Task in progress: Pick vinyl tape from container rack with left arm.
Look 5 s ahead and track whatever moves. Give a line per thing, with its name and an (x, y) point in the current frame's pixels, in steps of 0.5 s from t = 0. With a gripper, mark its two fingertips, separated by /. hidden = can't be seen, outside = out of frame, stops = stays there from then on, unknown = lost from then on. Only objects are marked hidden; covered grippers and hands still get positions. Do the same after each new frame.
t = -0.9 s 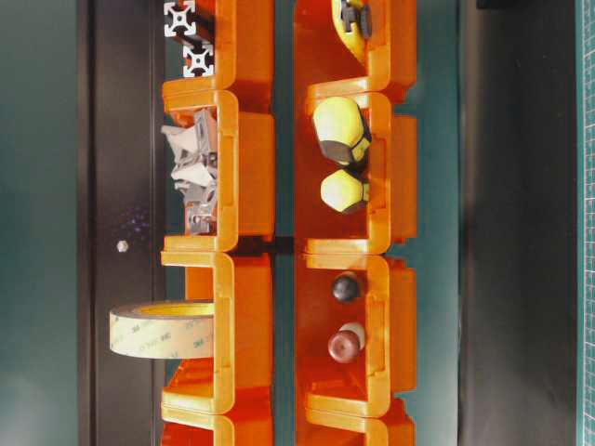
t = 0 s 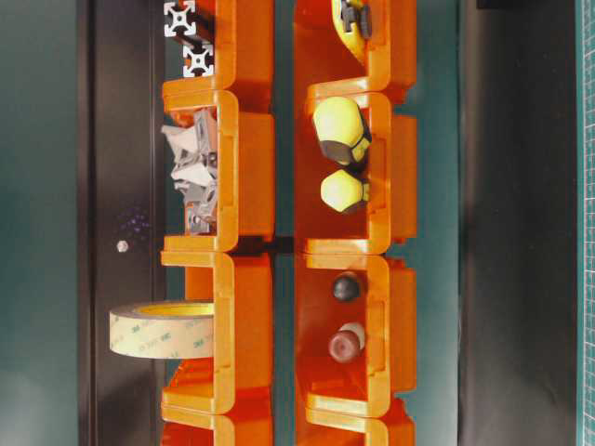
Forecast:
red vinyl tape roll: (187, 437) (187, 437) (187, 437) (185, 437) (183, 438) (169, 437) (48, 440) hidden (168, 360) (548, 282) (575, 279)
black robot gripper: outside outside outside outside outside outside outside outside outside (544, 300)/(592, 338) (592, 289)/(593, 323)

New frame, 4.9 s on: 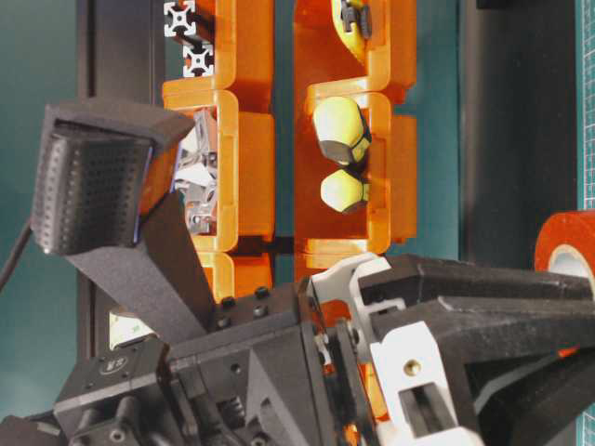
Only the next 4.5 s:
black robot gripper: (592, 291)/(593, 321) (591, 279)/(593, 330) (587, 287)/(593, 352) (493, 292)/(554, 353) (294, 393)/(342, 420) outside outside outside outside outside

